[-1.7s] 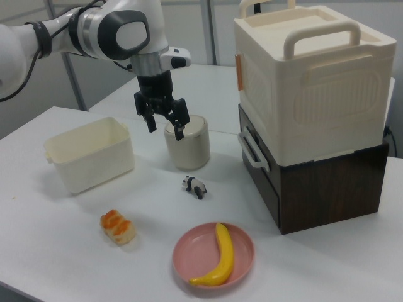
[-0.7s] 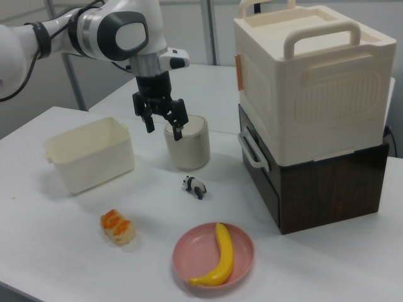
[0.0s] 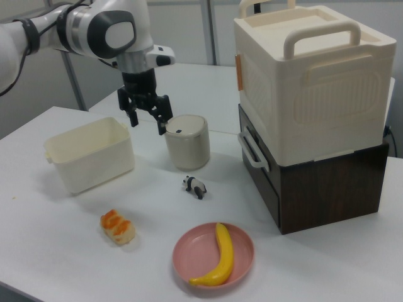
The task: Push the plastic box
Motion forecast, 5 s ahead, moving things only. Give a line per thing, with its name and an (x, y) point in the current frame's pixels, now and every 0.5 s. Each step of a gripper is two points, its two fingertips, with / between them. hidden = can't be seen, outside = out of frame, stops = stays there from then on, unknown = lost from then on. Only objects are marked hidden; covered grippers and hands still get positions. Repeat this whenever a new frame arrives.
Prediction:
cream plastic box: (91, 155) (91, 155) (91, 155) (91, 156) (92, 157) (93, 159) (96, 162) (97, 162) (97, 162) (95, 161) (93, 160)
gripper: (162, 134)/(136, 126) (145, 114)/(115, 110) (124, 118)/(93, 121) (110, 135)/(83, 141) (111, 144)/(85, 154) (115, 149)/(90, 159) (121, 143)/(95, 154) (125, 130)/(98, 141) (130, 132)/(101, 142) (133, 156)/(106, 165) (123, 155)/(97, 165)

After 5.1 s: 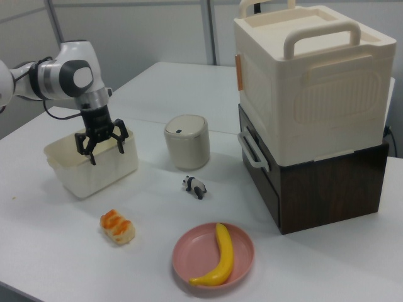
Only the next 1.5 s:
cream plastic box: (93, 159) (90, 156) (88, 153) (88, 152)
gripper: (120, 153)/(94, 164) (110, 152)/(83, 161) (136, 138)/(106, 142) (164, 134)/(137, 129)

